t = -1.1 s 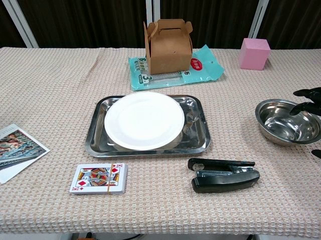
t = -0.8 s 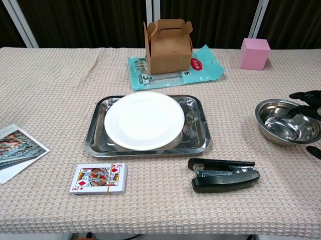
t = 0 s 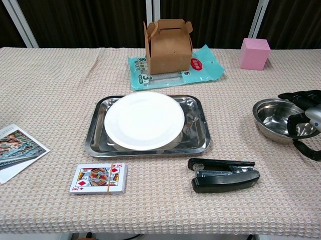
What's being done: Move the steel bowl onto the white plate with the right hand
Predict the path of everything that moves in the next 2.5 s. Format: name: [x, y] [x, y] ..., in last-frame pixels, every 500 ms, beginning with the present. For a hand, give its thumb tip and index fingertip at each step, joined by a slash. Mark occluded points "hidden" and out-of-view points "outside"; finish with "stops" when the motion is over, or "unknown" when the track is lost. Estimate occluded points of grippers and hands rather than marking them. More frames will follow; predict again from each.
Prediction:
steel bowl: [286, 121] [265, 98] [213, 73] [159, 90] [145, 107] [152, 116]
right robot hand: [294, 141]/[293, 134] [279, 107]/[279, 100] [227, 81]/[226, 75] [174, 97]/[171, 91] [159, 117]/[153, 107] [170, 140]/[144, 106]

